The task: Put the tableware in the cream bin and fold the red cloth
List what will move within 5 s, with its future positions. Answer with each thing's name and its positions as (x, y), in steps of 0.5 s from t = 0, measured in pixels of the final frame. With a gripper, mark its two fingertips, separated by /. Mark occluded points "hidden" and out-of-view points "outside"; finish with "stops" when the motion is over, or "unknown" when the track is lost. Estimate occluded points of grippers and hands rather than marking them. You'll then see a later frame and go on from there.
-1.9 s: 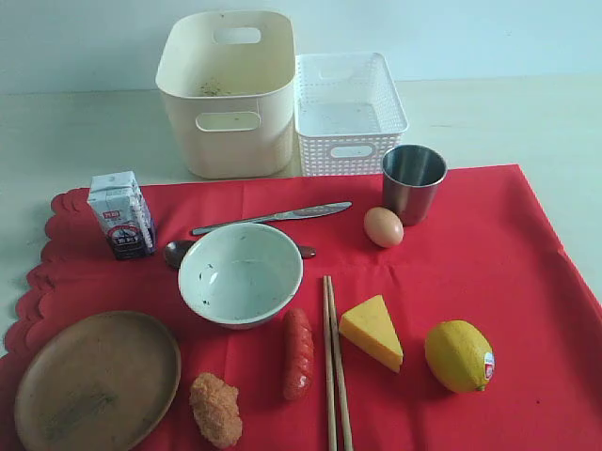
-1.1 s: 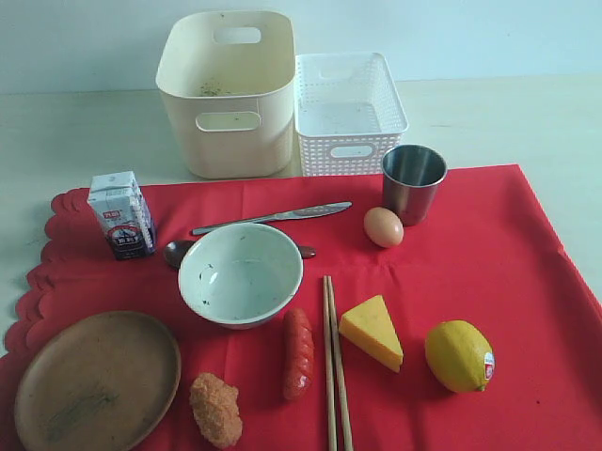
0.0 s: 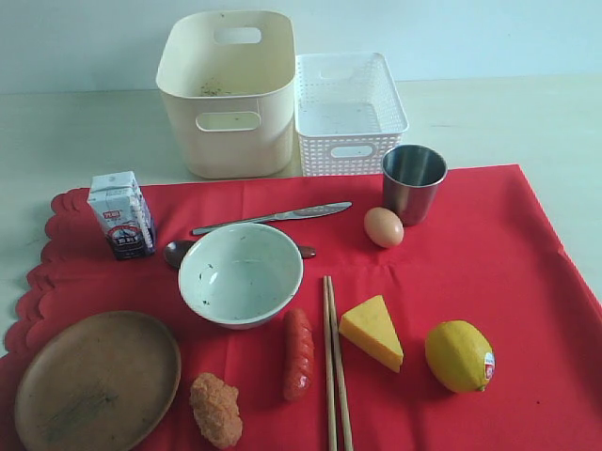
black robot gripper: outside outside (583, 250)/(594, 257) (584, 222)/(596, 229) (579, 225)/(594, 232) (540, 278)/(550, 288) (495, 328)/(530, 344) (475, 338)/(531, 358) (461, 350)/(513, 353) (446, 371)/(489, 374) (436, 378)/(478, 378)

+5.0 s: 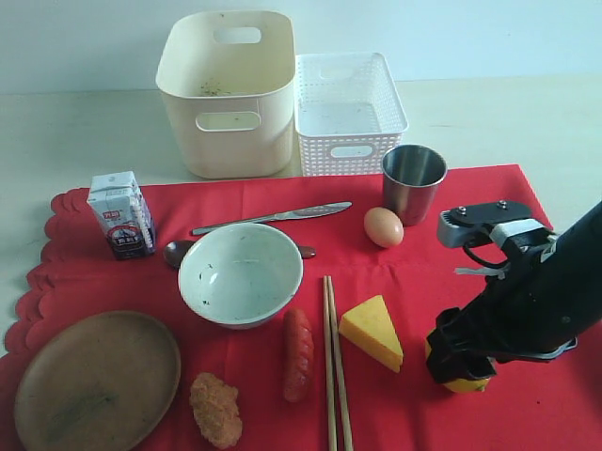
yellow lemon: (459, 356) (460, 355) (458, 356) (404, 186) (358, 104) (357, 79) (358, 85) (361, 110) (365, 120) stops
black robot gripper: (436, 378)/(478, 378) (432, 365)/(470, 361) (429, 365)/(468, 360) (377, 191)/(416, 184) (334, 106)/(371, 97) (334, 82)/(361, 74) (336, 87)/(358, 80) (340, 112)/(359, 107) (340, 83)/(360, 77) (343, 54)/(367, 44) outside

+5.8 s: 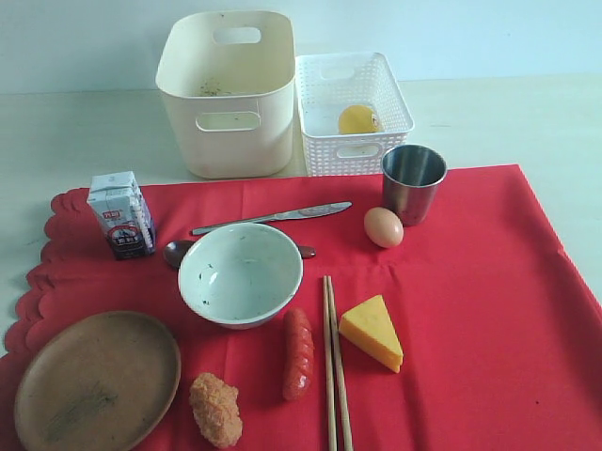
yellow cheese wedge: (373, 333) (373, 333) (373, 333) (373, 333) (373, 333) (373, 333) (374, 333) (376, 334) (376, 335) (375, 336) (369, 273)
black robot gripper: outside (468, 91)/(534, 79) (461, 163)/(523, 151) (433, 222)/(487, 209) (400, 274)/(446, 258) (368, 325)/(405, 308) (353, 345)/(385, 329) (343, 356)/(371, 342) (348, 351)/(374, 339) (355, 347)/(381, 335) (355, 286)/(385, 275)

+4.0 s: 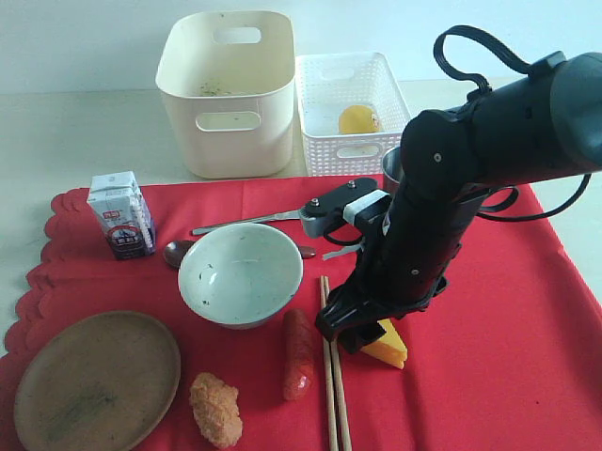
yellow cheese wedge: (376, 335) (375, 336) (369, 273) (363, 125) (360, 87) (357, 80) (354, 75) (345, 98) (340, 130) (340, 141) (340, 141)
black robot gripper: (348, 351)/(374, 339) (355, 347)/(381, 335) (355, 286)/(385, 275) (346, 133)/(380, 119) (344, 93)/(373, 79) (343, 86)/(368, 74) (342, 80)/(362, 70) (333, 101)/(354, 92) (325, 95)/(347, 86) (351, 56)/(369, 49) (396, 15)/(410, 12)

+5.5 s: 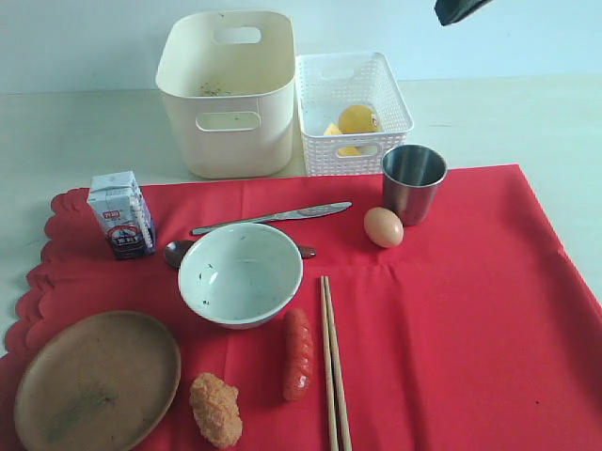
black robot gripper: (442, 23)/(457, 20) (483, 116)/(505, 138) (464, 207)/(483, 222) (451, 228)/(475, 241) (443, 241)/(470, 252) (441, 243)/(468, 254) (433, 255)/(463, 268) (430, 254)/(460, 268) (418, 252)/(447, 264) (399, 252)/(426, 258) (380, 245)/(405, 248)

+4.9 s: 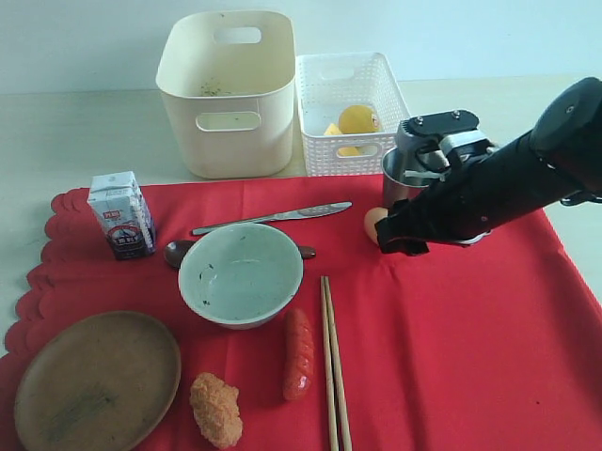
brown egg: (384, 227) (377, 229) (366, 218) (363, 154) (361, 74) (351, 83) (348, 109) (353, 134) (362, 148) stops
black robot gripper: (384, 251)/(410, 254) (364, 236)/(387, 240) (351, 225)/(376, 229) (350, 164)/(382, 166) (349, 83)/(386, 83) (338, 90)/(374, 88) (336, 116)/(368, 112) (331, 121)/(368, 115) (331, 75)/(380, 69) (337, 28)/(392, 26) outside

